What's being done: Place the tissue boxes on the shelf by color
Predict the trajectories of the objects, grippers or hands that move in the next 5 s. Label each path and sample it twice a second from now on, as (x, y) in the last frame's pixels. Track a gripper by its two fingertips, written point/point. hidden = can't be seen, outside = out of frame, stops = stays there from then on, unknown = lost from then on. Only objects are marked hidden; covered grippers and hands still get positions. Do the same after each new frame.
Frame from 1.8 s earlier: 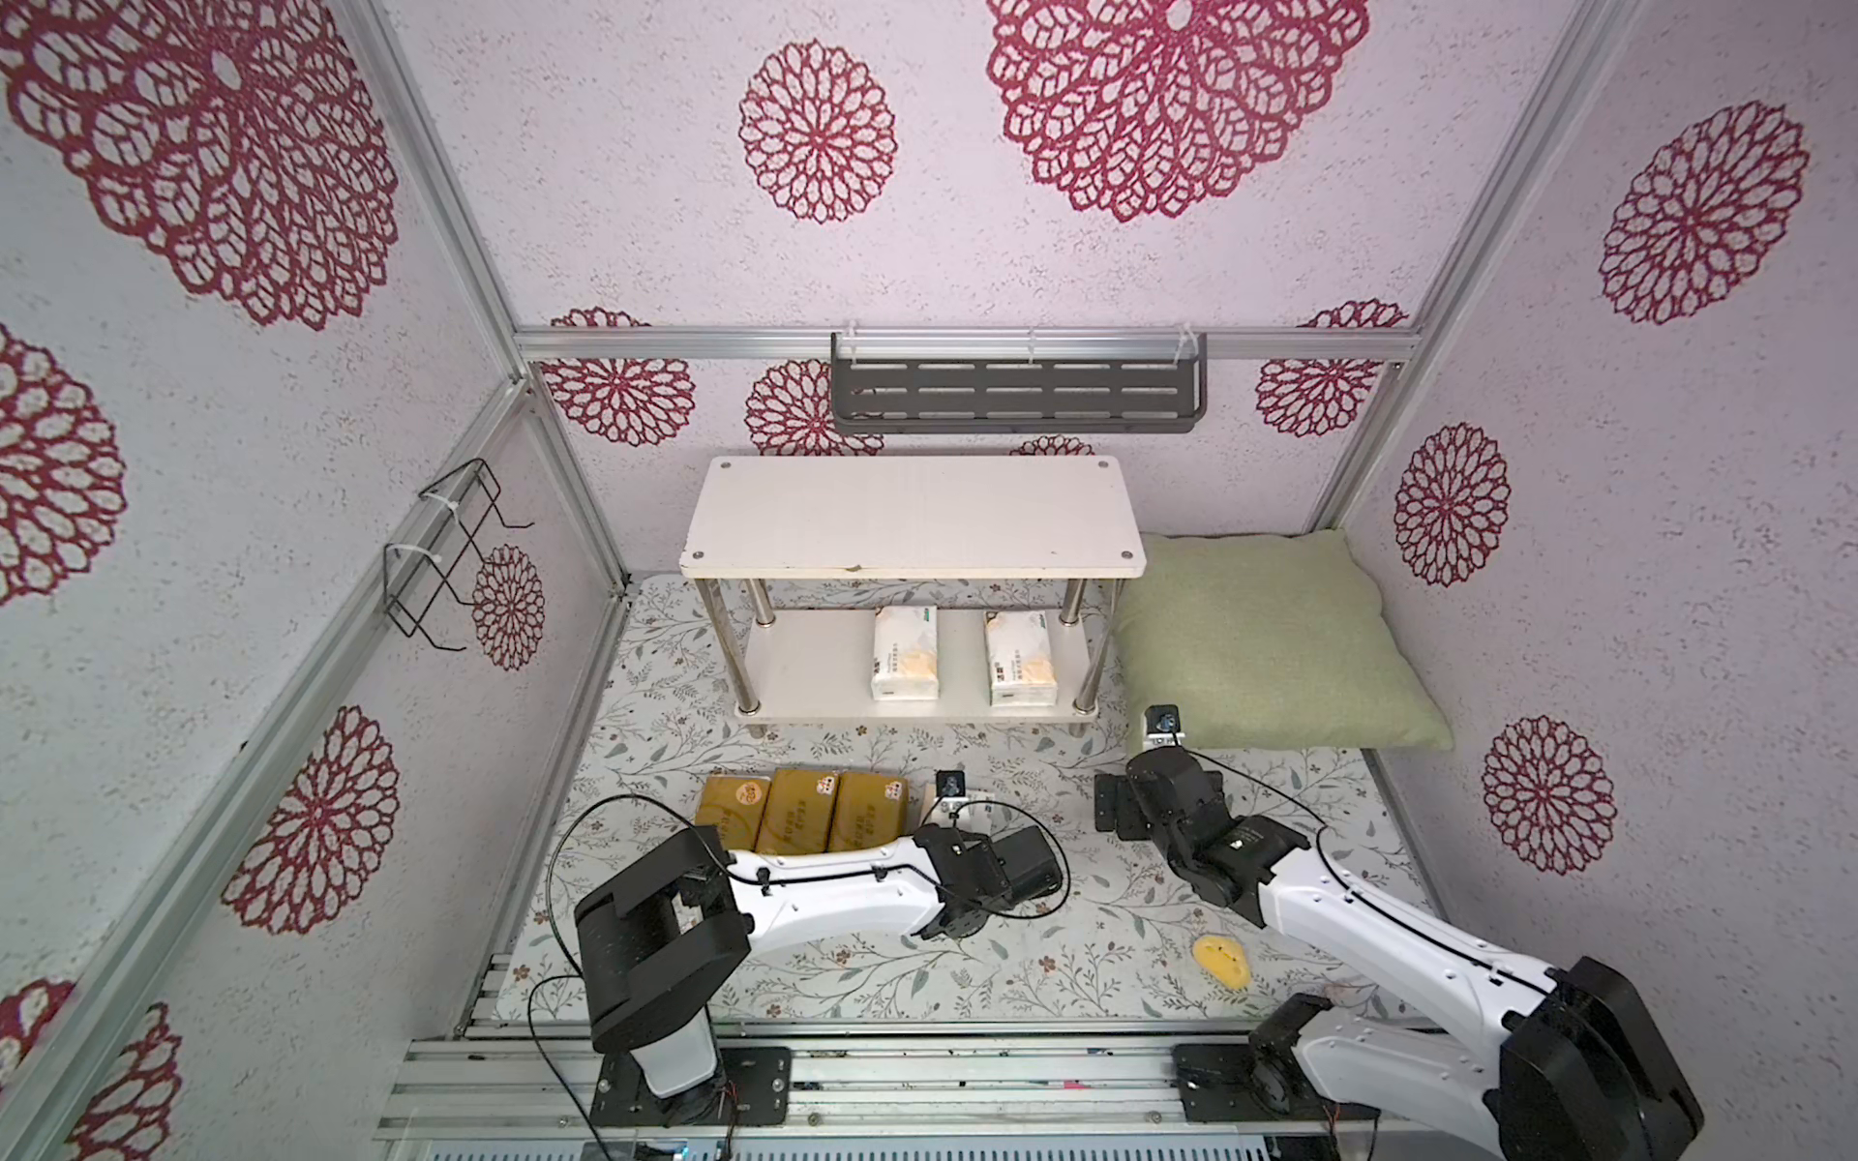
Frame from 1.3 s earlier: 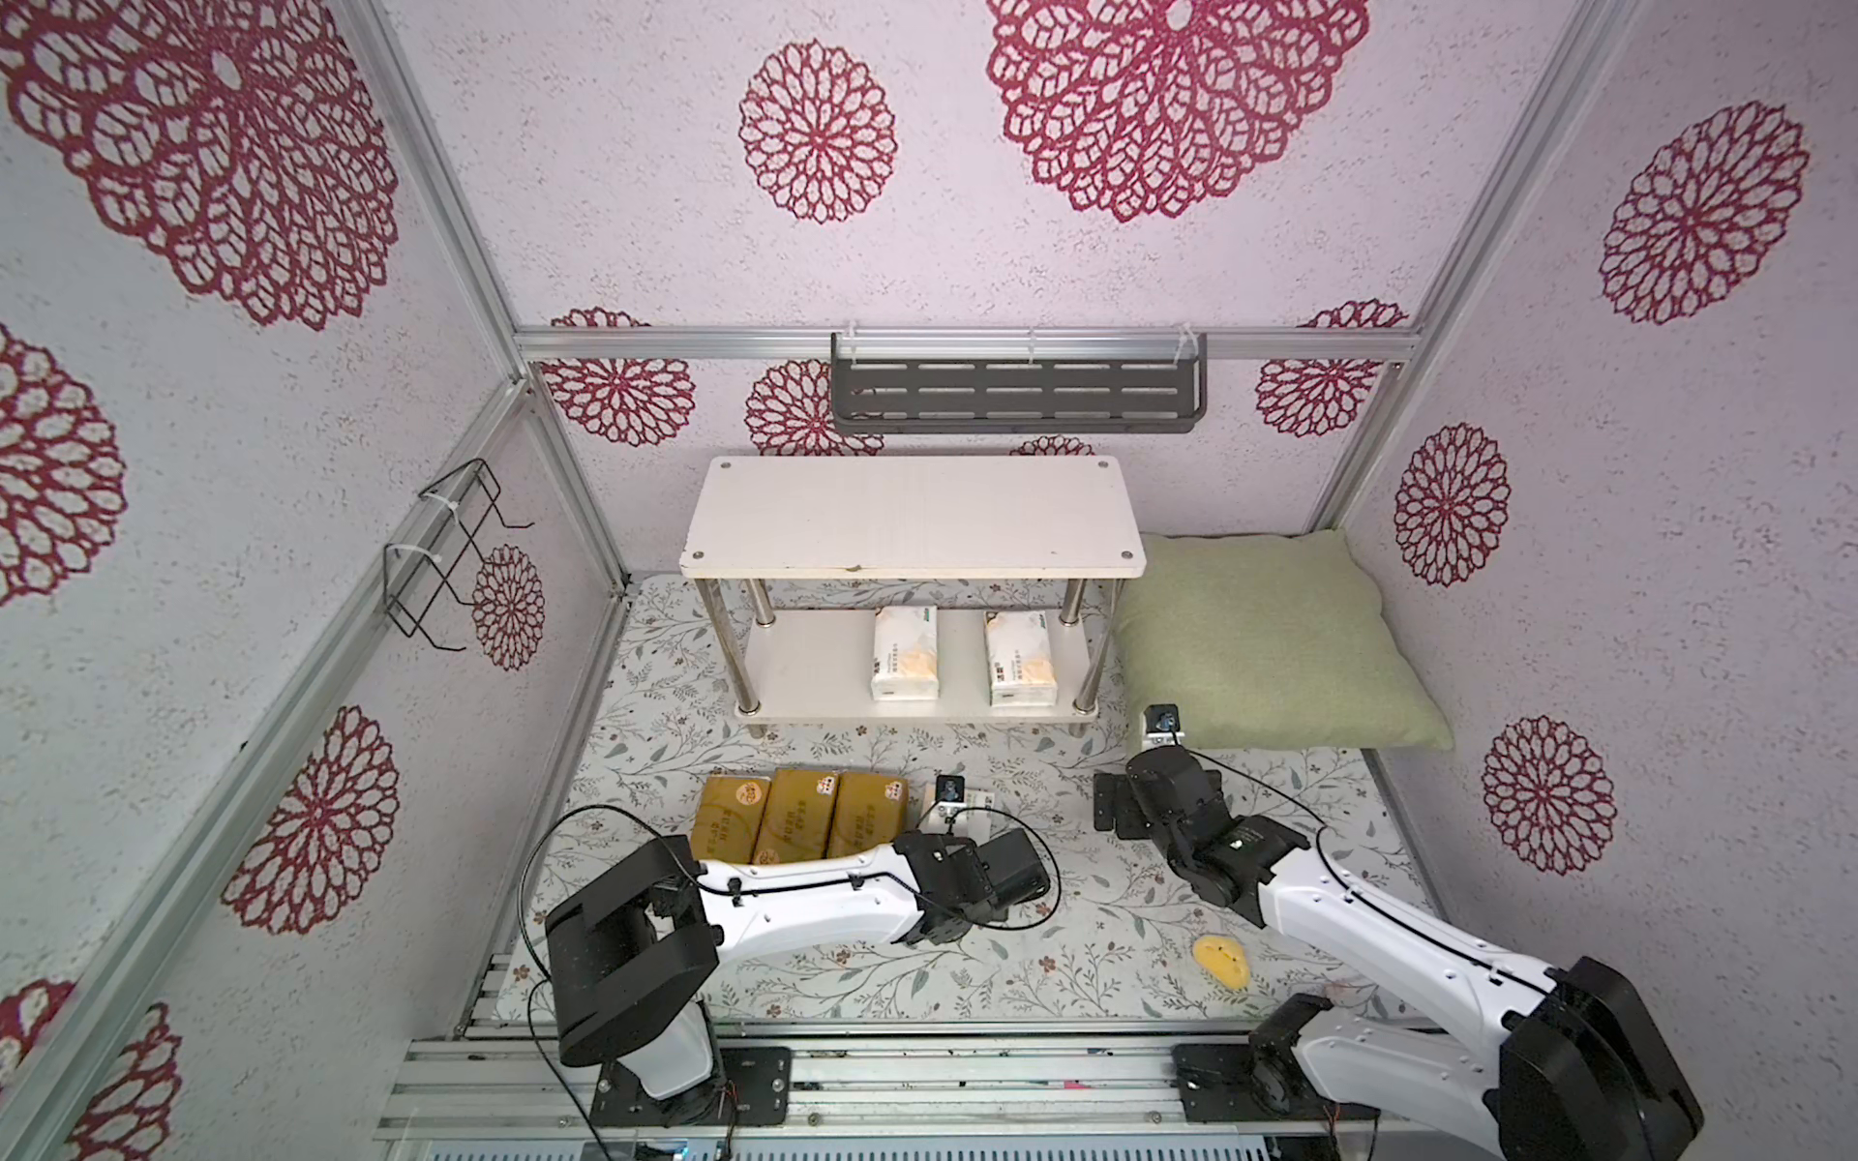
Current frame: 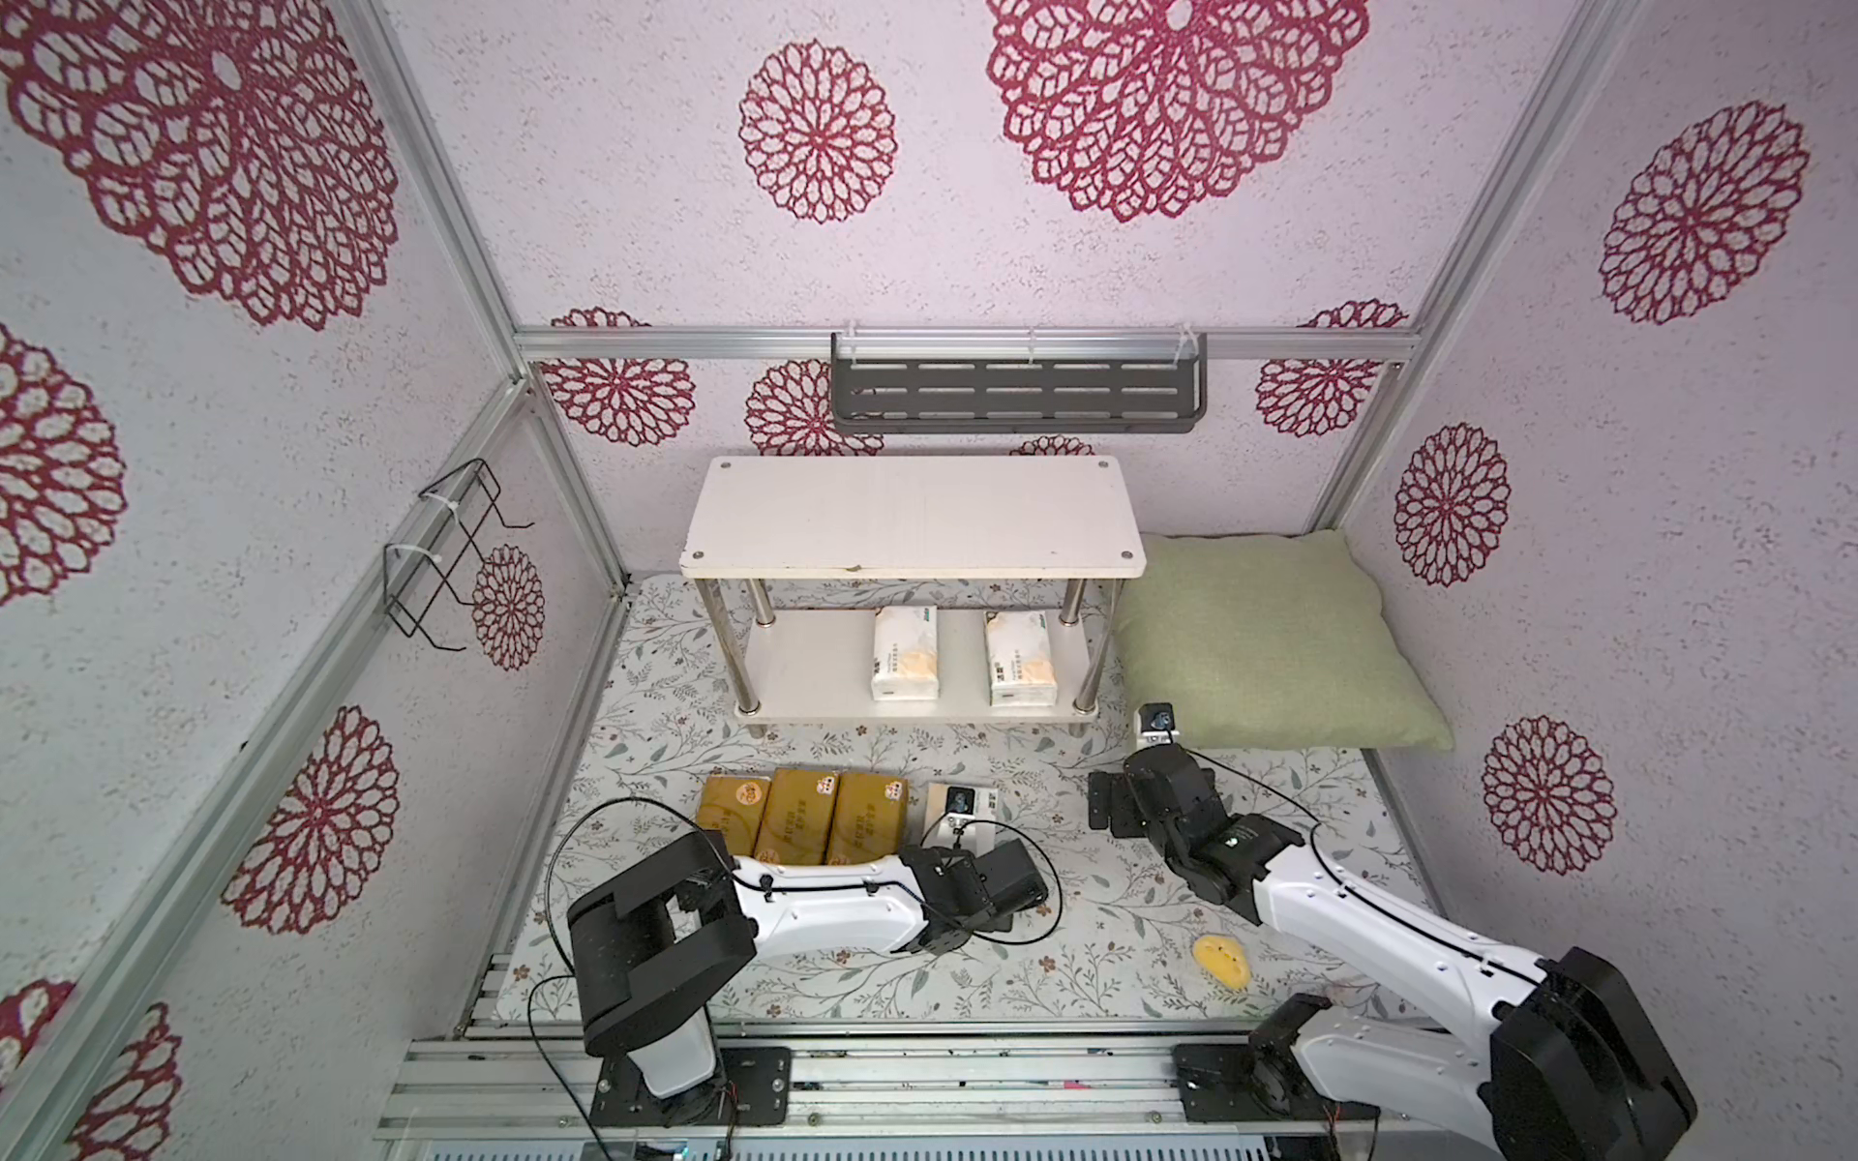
white tissue pack: (975, 850) (966, 841) (930, 823) (872, 798) (792, 747) (801, 692) hidden hidden hidden hidden hidden
robot's left gripper: (917, 878)/(992, 886) (919, 871)/(988, 880) (896, 828)/(971, 835) (827, 810)/(899, 809) (747, 774)/(819, 762) (773, 711)/(839, 706) (771, 687)/(832, 682) (779, 665)/(841, 660) stops

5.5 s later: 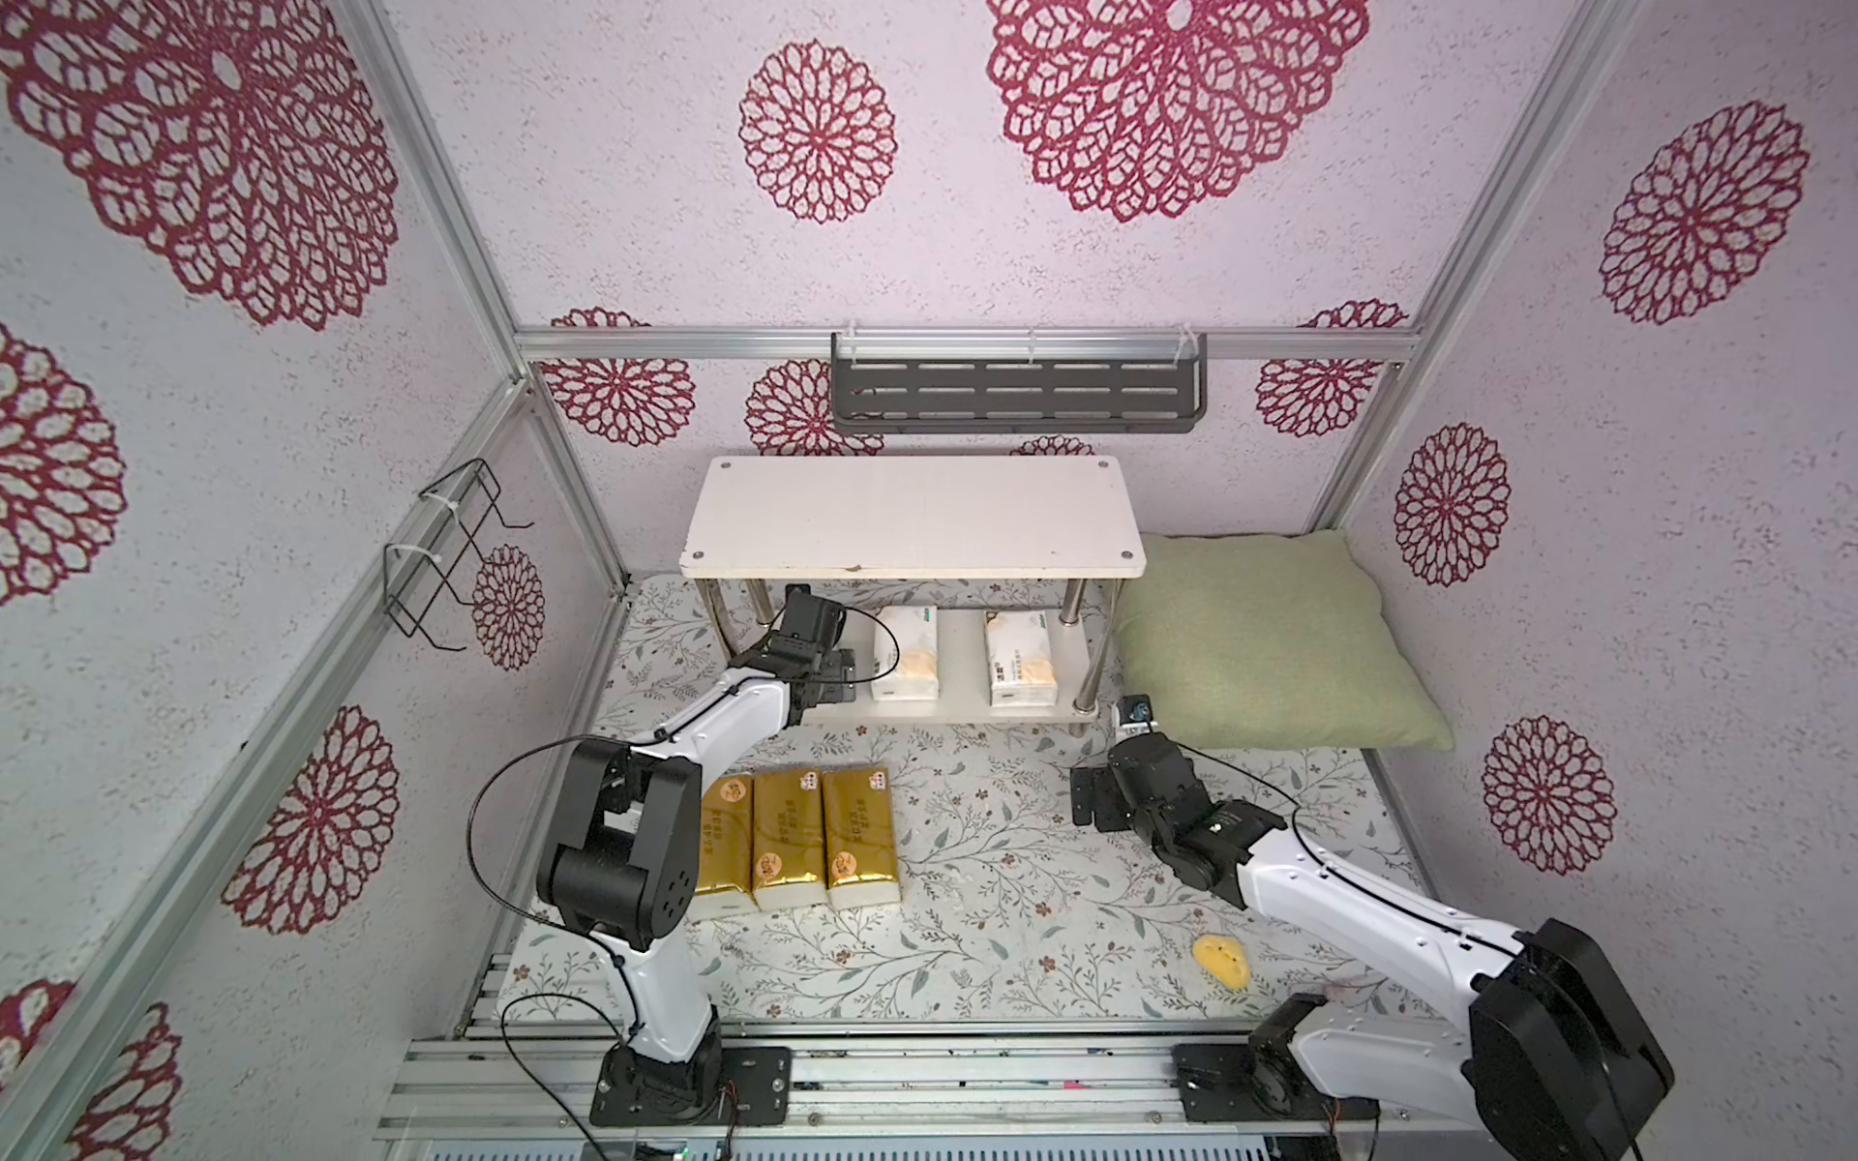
robot's left gripper: (770, 675)/(835, 672) (767, 678)/(834, 675) (765, 667)/(833, 666) (771, 658)/(840, 658) (831, 658)/(902, 654) (868, 637)/(936, 632) (870, 661)/(935, 656) stops

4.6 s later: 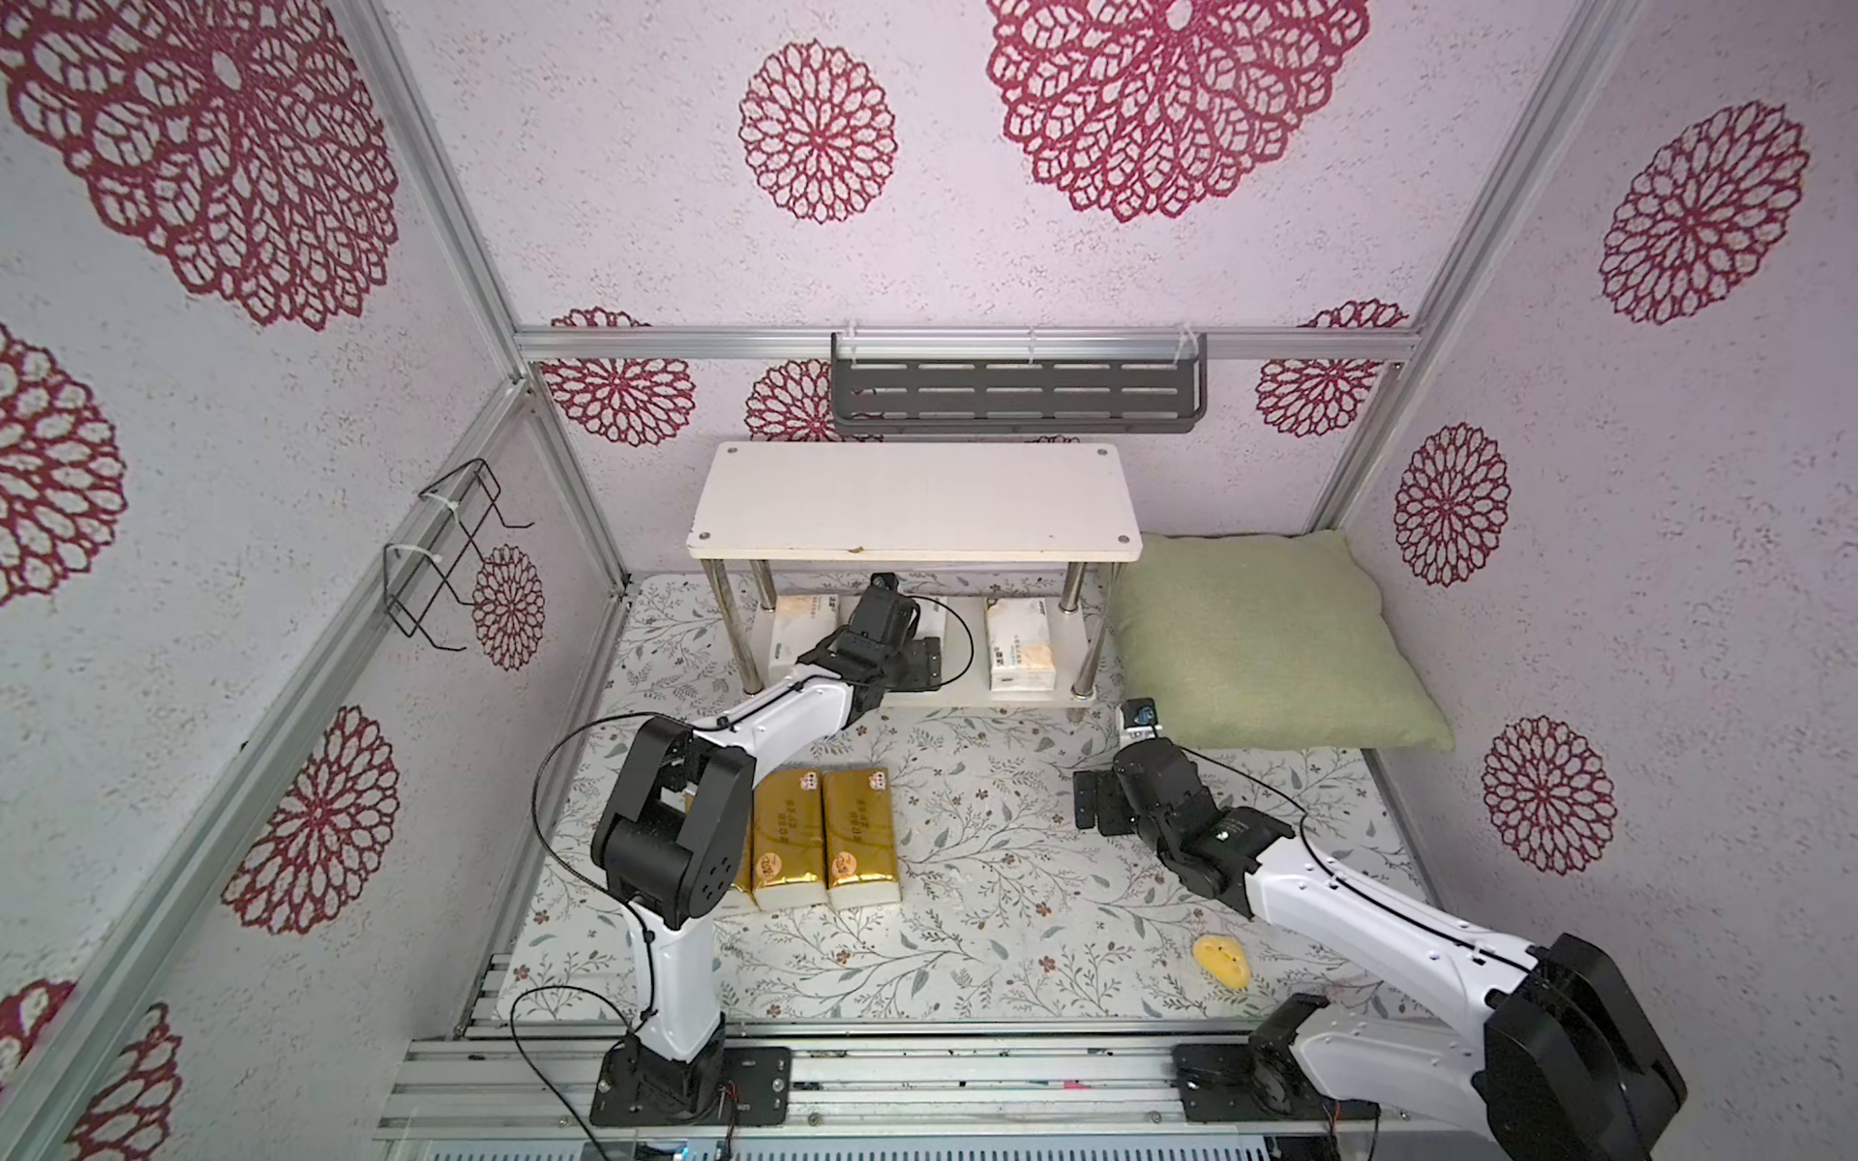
robot's left gripper: (876, 657)/(932, 656) (878, 657)/(932, 655) (874, 660)/(933, 654) (869, 656)/(934, 652) (865, 646)/(932, 640) (868, 672)/(941, 667) (780, 770)/(858, 754) (691, 849)/(770, 812) (682, 890)/(758, 850) (676, 902)/(750, 859) (672, 886)/(740, 840)

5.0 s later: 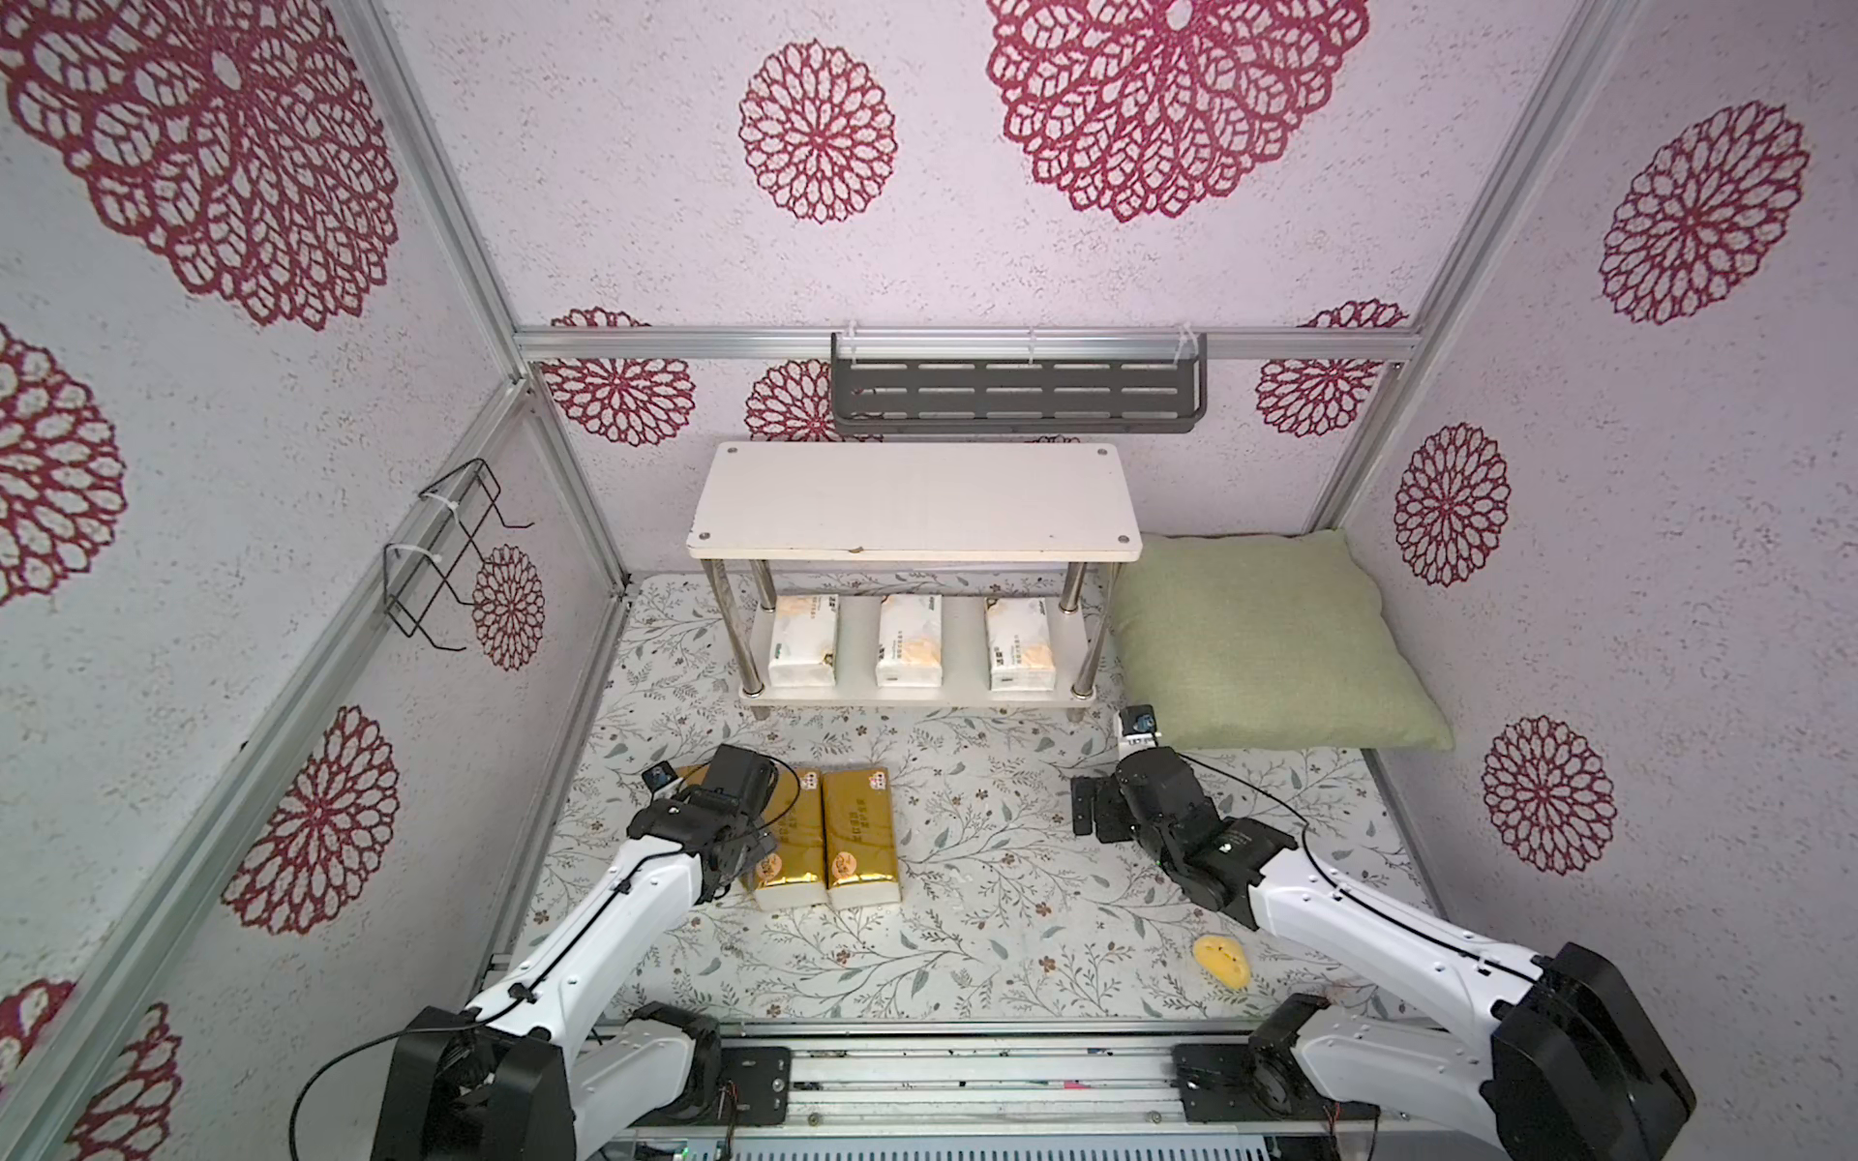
gold tissue pack: (711, 827) hidden hidden hidden hidden hidden (657, 769) (622, 669) (618, 577) (661, 512) (724, 468)
robot's left gripper: (673, 889)/(741, 842) (684, 858)/(753, 817) (691, 836)/(763, 803) (679, 837)/(752, 805) (685, 843)/(754, 811) (688, 842)/(746, 812) (659, 834)/(715, 800) (623, 736)/(686, 700) (600, 658)/(670, 627) (620, 579)/(696, 557) (688, 533)/(762, 523)

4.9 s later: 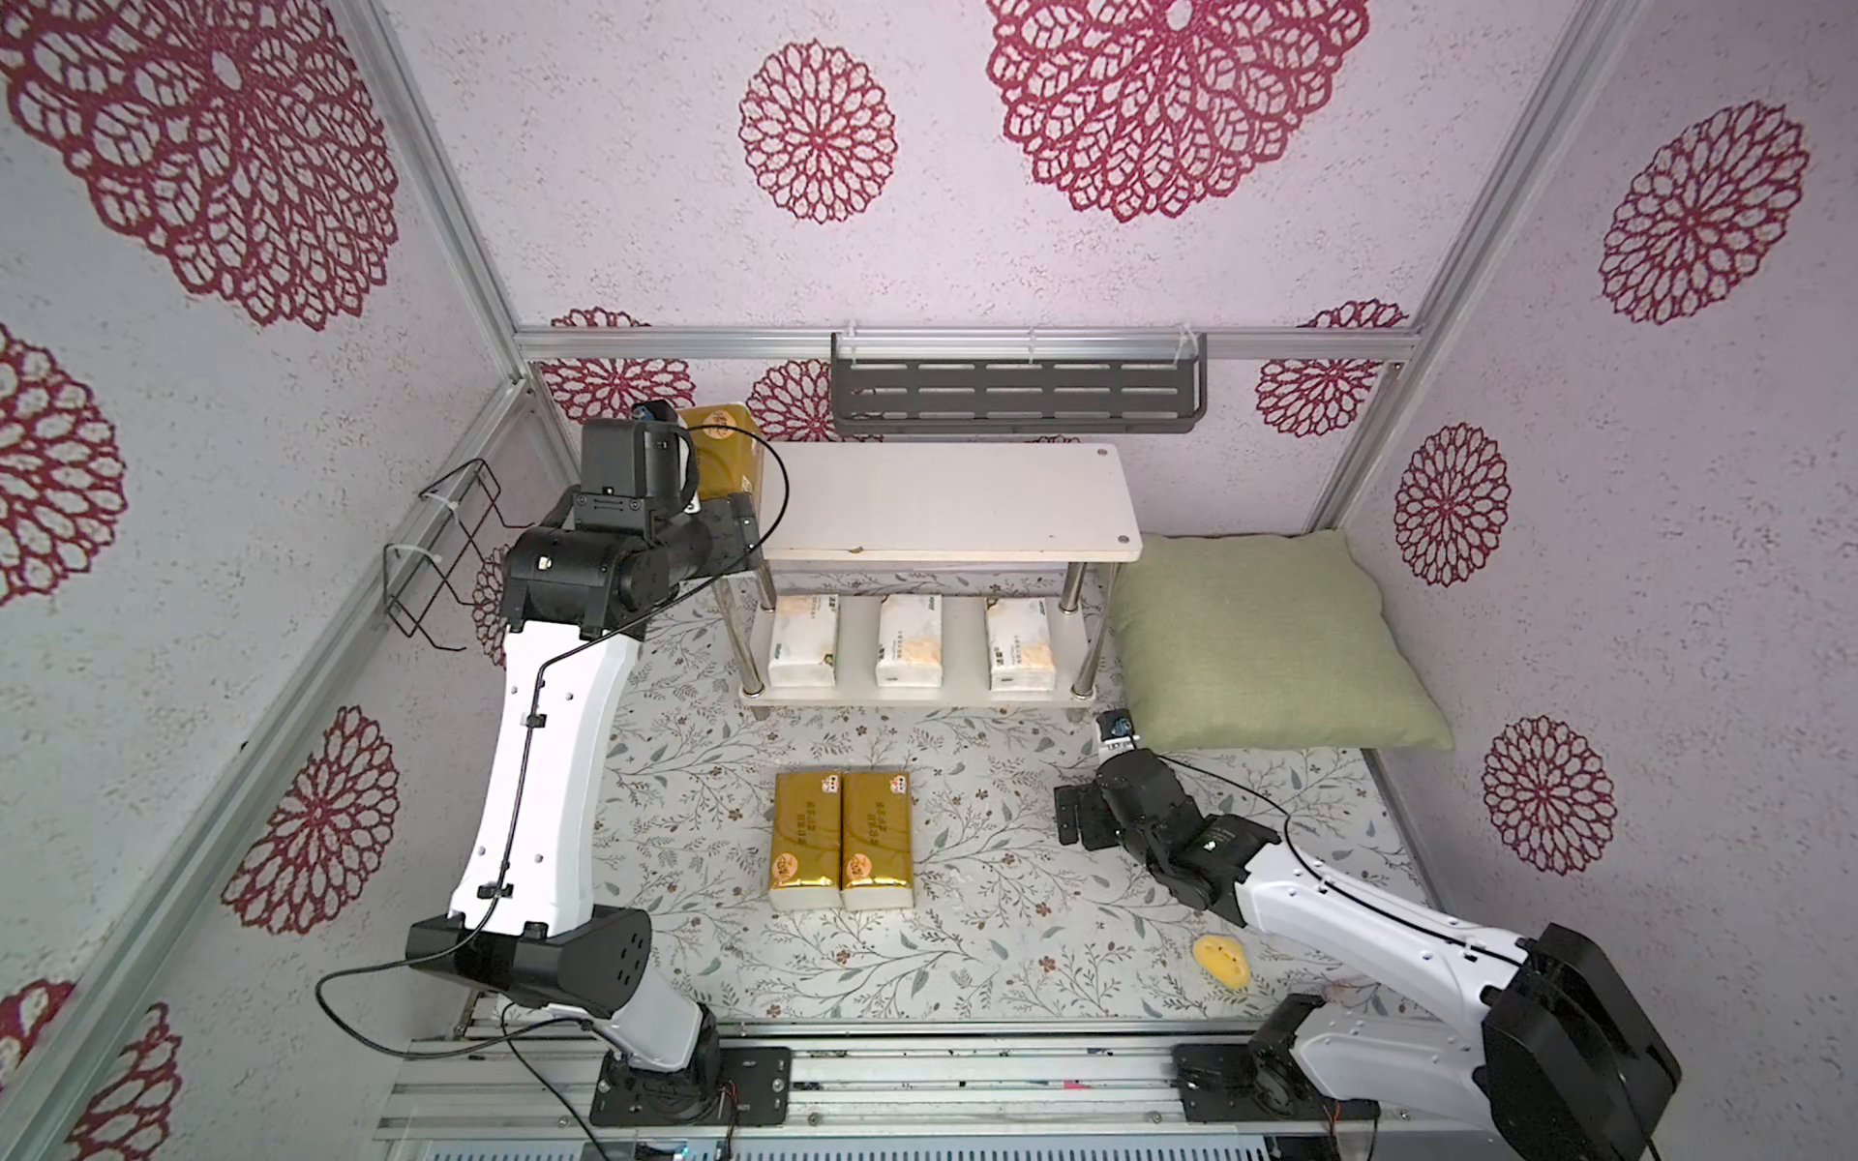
gold tissue pack: (717, 470) (757, 462) stops
robot's left gripper: (678, 535)/(753, 524) (720, 508)/(789, 498) (724, 506)/(799, 496) (723, 508)/(803, 497) (727, 499)/(802, 488) (732, 492)/(808, 481) (731, 493)/(810, 481) (730, 490)/(809, 477) (721, 480)/(803, 466) (713, 469)/(796, 454) (670, 496)/(761, 477)

